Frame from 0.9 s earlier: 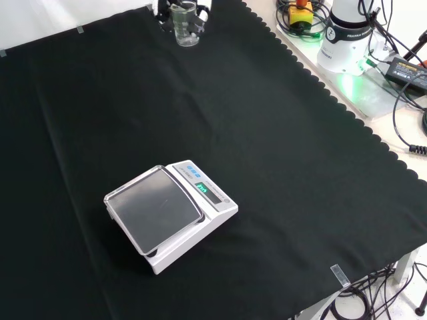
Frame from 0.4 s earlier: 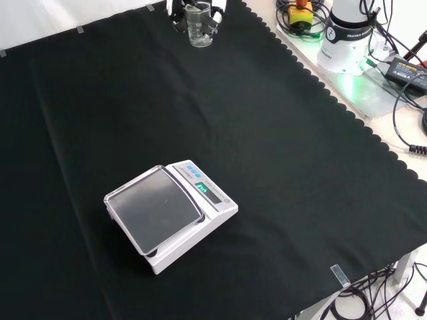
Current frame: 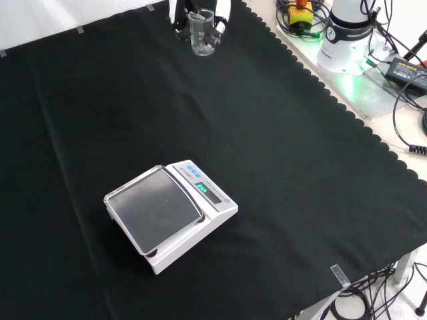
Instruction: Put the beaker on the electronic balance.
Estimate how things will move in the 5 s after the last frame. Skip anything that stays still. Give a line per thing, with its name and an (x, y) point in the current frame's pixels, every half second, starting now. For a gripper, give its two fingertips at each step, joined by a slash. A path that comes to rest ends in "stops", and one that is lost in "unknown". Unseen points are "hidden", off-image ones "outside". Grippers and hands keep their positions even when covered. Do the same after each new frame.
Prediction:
clear glass beaker: (202, 32) (206, 63) (184, 99) (172, 128) (163, 154) (153, 181) (153, 182) (153, 181) (151, 178) (150, 177) (148, 176)
robot gripper: (183, 35)/(210, 39) (187, 67)/(214, 73) (166, 101)/(194, 110) (154, 131)/(181, 141) (144, 159)/(171, 170) (135, 188)/(161, 199) (135, 189)/(161, 197) (135, 188)/(161, 197) (129, 186)/(161, 193) (117, 152)/(159, 153) (106, 118)/(158, 114)

